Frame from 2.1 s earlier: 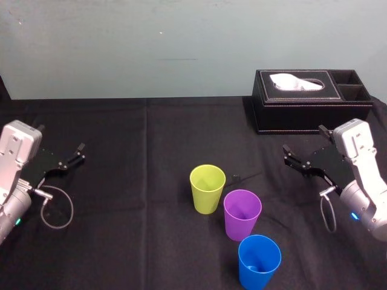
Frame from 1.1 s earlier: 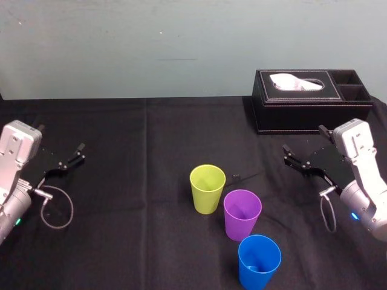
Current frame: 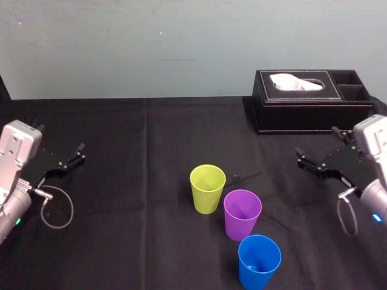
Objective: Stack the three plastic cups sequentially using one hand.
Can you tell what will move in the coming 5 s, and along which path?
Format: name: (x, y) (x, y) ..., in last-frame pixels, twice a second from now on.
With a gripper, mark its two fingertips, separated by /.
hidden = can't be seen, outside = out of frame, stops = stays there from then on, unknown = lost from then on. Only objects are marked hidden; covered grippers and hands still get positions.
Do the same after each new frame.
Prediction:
robot's right gripper: (296, 146)/(330, 128) (319, 159)/(350, 135) (329, 205)/(350, 171) (330, 240)/(342, 199) (324, 268)/(331, 224) (308, 274)/(315, 231) (296, 284)/(302, 240) (281, 283)/(289, 239) (272, 286)/(281, 242) (266, 289)/(274, 245) (258, 287)/(267, 244)

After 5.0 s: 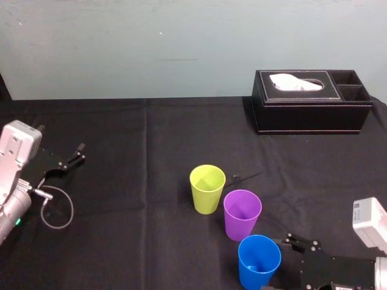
blue plastic cup: (259, 262) (259, 262) (259, 262) (259, 261) (258, 260) (258, 260) (263, 248) (270, 210) (258, 170) (230, 155) (218, 154)
robot's right gripper: (258, 287)/(267, 244) (252, 279)/(264, 238) (251, 277)/(262, 237) (250, 277)/(262, 237) (251, 272)/(260, 242) (251, 271)/(259, 242) (253, 265)/(262, 235) (267, 222)/(278, 191) (248, 177)/(263, 151) (219, 160)/(235, 137) (207, 160)/(223, 139)

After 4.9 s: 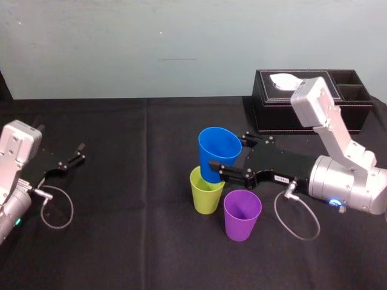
blue plastic cup: (218, 153) (216, 156) (213, 161) (211, 166) (210, 171) (210, 174) (209, 178) (207, 182) stops
robot's right gripper: (208, 160)/(224, 138) (206, 163)/(222, 141) (203, 167)/(219, 146) (202, 172)/(217, 151) (201, 175)/(216, 154) (199, 179)/(220, 150) (199, 179)/(220, 149) (218, 159)/(243, 130) (253, 176)/(277, 147) (262, 219)/(283, 188) (258, 236)/(278, 206)

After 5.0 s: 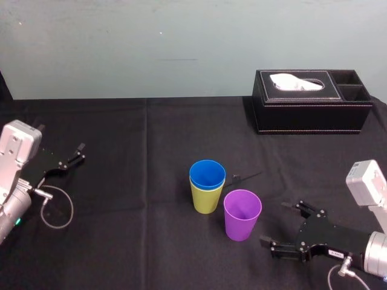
purple plastic cup: (242, 214) (242, 214) (242, 214) (242, 214) (242, 214) (242, 214) (242, 212) (242, 212) (247, 207) (253, 178) (236, 153)
robot's right gripper: (258, 236)/(278, 206) (251, 240)/(271, 210) (242, 235)/(263, 206) (235, 228)/(255, 200) (229, 224)/(250, 196) (228, 224)/(249, 196) (230, 220)/(246, 199) (231, 219)/(246, 199) (235, 215)/(250, 194) (245, 187)/(262, 164) (221, 158)/(239, 136)

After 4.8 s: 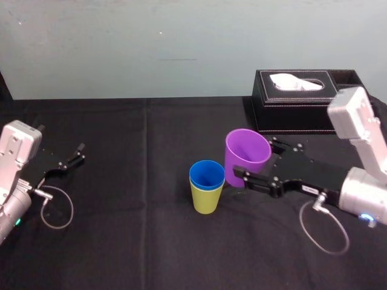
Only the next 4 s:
purple plastic cup: (246, 156) (222, 147) (218, 151) (213, 155) (212, 159) (212, 162) (211, 166) (209, 172) (208, 177)
robot's right gripper: (232, 166)/(250, 143) (209, 155)/(227, 133) (203, 158)/(221, 137) (200, 162)/(218, 141) (199, 166)/(216, 145) (199, 169)/(216, 149) (197, 172)/(219, 146) (196, 173)/(220, 145) (219, 147)/(247, 121)

